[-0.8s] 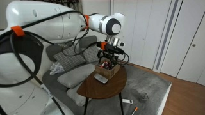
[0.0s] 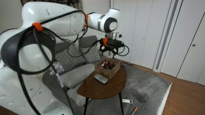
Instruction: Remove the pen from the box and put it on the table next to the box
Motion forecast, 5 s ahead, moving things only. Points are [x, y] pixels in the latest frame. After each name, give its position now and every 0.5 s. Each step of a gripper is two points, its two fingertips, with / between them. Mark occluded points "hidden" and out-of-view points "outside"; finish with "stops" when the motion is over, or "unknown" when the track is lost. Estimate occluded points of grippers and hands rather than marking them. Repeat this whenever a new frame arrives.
gripper: [113, 58]/[103, 56] [111, 59]/[102, 57] [110, 60]/[101, 59] [106, 64]/[98, 63] [109, 66]/[101, 65] [110, 68]/[105, 67] [109, 65]/[102, 64] [106, 65]/[103, 65] [107, 66]/[103, 66] [107, 67]/[104, 66] [107, 67]/[106, 67]

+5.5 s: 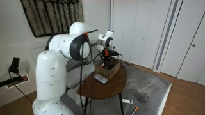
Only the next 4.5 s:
green pen: [108, 65] [108, 65] [108, 64] [104, 63] [109, 74] [112, 79] [113, 76] [109, 74] [106, 73] [102, 70]
gripper: [106, 64]/[105, 64] [106, 64]/[104, 63] [107, 60]/[106, 60] [103, 60]/[102, 60] [108, 69]/[107, 69] [111, 74]/[110, 74] [112, 71]/[111, 71] [106, 69]/[105, 69] [104, 67]/[104, 67] [101, 65]/[98, 66]

